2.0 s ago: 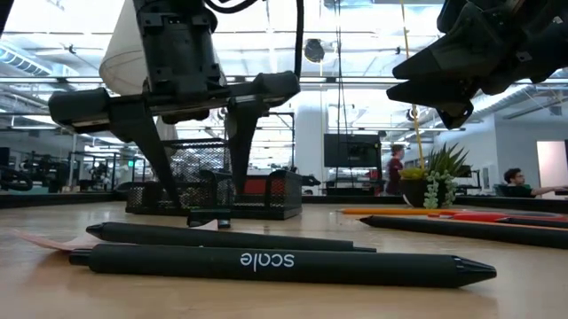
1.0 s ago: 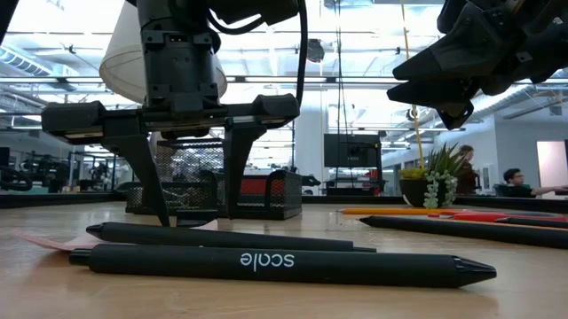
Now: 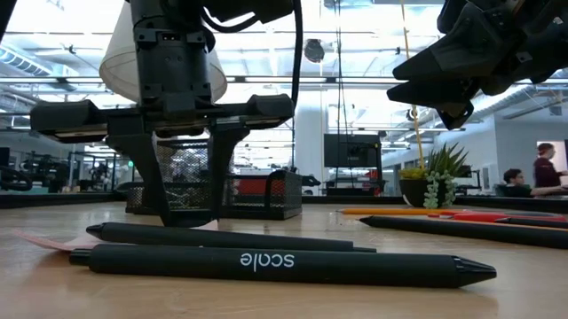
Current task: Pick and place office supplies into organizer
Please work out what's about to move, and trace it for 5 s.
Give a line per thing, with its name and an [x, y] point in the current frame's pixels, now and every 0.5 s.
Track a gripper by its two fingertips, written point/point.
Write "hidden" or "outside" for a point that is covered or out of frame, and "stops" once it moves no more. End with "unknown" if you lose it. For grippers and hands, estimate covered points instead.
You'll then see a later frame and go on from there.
black binder clip: [190, 218] [138, 200] [149, 136] [169, 138] [165, 166] [162, 198] stops
robot's left gripper: [161, 229]/[198, 224] [115, 206]/[156, 202] [137, 142]/[167, 138] [155, 137]/[181, 137] [156, 163]/[181, 162] [148, 172]/[188, 171] [222, 155]/[225, 151] [280, 132]/[255, 113] [305, 184]/[274, 186] [309, 226]/[278, 249] [307, 236]/[293, 250]

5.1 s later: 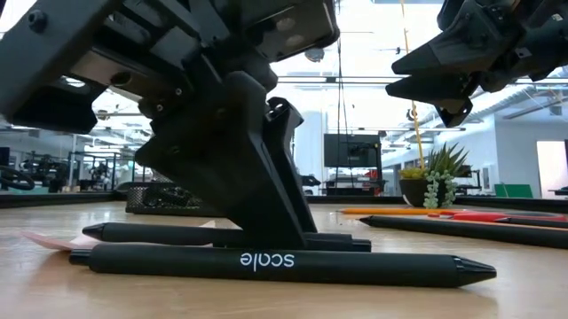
black pen: [226, 237] [244, 223] [239, 158] [218, 64] [202, 57] [204, 83] [214, 118] [212, 141] [211, 164] stops
pink sticky note pad: [122, 238] [162, 235] [183, 232] stops
robot's left gripper: [304, 239]/[293, 251] [313, 237]/[313, 239] [318, 157]/[319, 157] [270, 53]/[271, 51] [231, 38]/[231, 34] [222, 61]/[222, 58] [233, 94]/[235, 91] [237, 86]/[237, 82] [240, 102]/[236, 93] [174, 158]/[168, 119] [122, 195]/[132, 150]

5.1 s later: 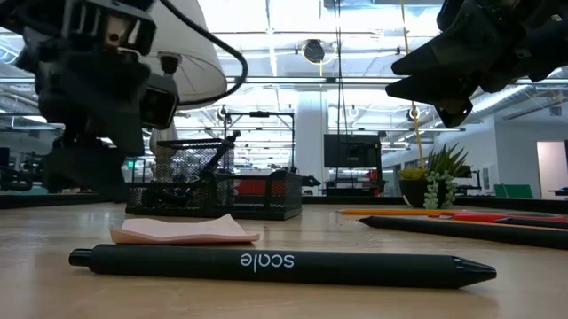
pink sticky note pad: [183, 231] [183, 231] [190, 232] [204, 233] [209, 234] [209, 234] [209, 234] [209, 234] [209, 234] [209, 234] [214, 234]
robot's left gripper: [124, 201]/[139, 158] [135, 196]/[152, 153] [132, 228]/[151, 181] [150, 230]/[169, 175] [170, 216]/[178, 181] [202, 177]/[200, 153] [206, 118]/[201, 115] [188, 115]/[152, 126] [197, 166]/[175, 190] [181, 193]/[146, 229] [189, 210]/[166, 248]

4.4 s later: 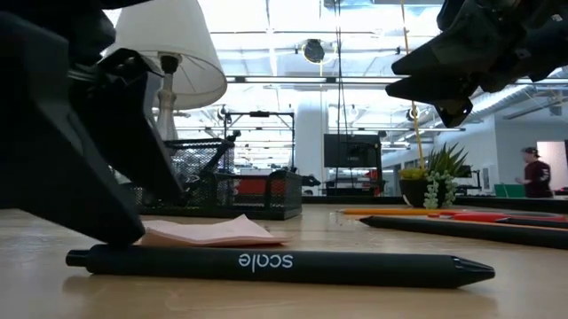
pink sticky note pad: [209, 234] [212, 234] [236, 228] [241, 208] [253, 144] [264, 145] [252, 172] [240, 207] stops
robot's left gripper: [181, 193]/[146, 229] [189, 210]/[165, 250] [193, 212]/[186, 234] [207, 204]/[207, 205] [224, 111]/[224, 111] [249, 121]/[249, 121] [248, 146]/[248, 146] [244, 146]/[259, 149] [213, 145]/[212, 138] [157, 148]/[119, 116] [216, 199]/[200, 195]

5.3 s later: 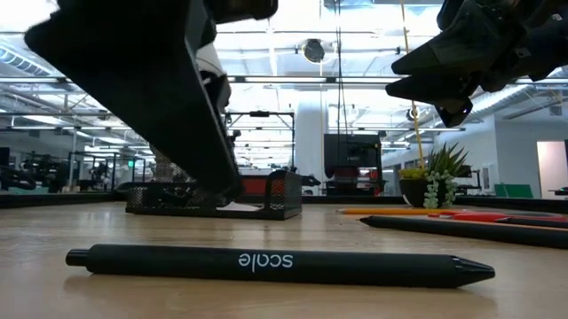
black pen with scale logo: [280, 266] [280, 266] [280, 266] [280, 266] [280, 266] [280, 266] [291, 263] [307, 256] [325, 243] [342, 210] [362, 114]
robot's left gripper: [237, 191]/[224, 185] [178, 201]/[137, 201] [207, 194]/[189, 202] [208, 192]/[182, 200] [157, 210]/[81, 222] [157, 259]/[95, 292] [161, 269]/[156, 273] [178, 264]/[172, 268] [215, 251]/[210, 256] [263, 221]/[261, 224] [303, 121]/[304, 119]
robot's right gripper: [391, 73]/[386, 91] [391, 73]/[386, 91] [391, 73]/[386, 91] [391, 73]/[386, 91] [391, 73]/[386, 91] [391, 73]/[386, 91] [391, 73]/[386, 91] [391, 71]/[386, 89] [376, 31]/[372, 49] [424, 136]/[416, 149] [444, 173]/[431, 184]

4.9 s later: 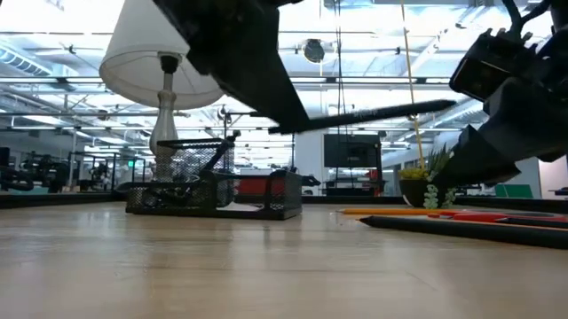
black pen with scale logo: [362, 116] [362, 106] [361, 97] [358, 96] [355, 94] [347, 79] [298, 78] [266, 72] [245, 64] [226, 97] [217, 121]
robot's left gripper: [301, 131]/[302, 130] [307, 114]/[308, 112] [308, 112]/[309, 111] [308, 111]/[310, 109] [293, 109]/[296, 108] [236, 58]/[239, 55] [149, 14]/[149, 8] outside outside outside outside
robot's right gripper: [447, 176]/[436, 187] [412, 97]/[397, 117] [412, 93]/[401, 106] [409, 94]/[406, 98] [402, 94]/[399, 99] [397, 95]/[395, 99] [331, 84]/[330, 88] [277, 80]/[278, 83] [255, 54]/[256, 57] [254, 102]/[255, 103] [232, 105]/[235, 107]

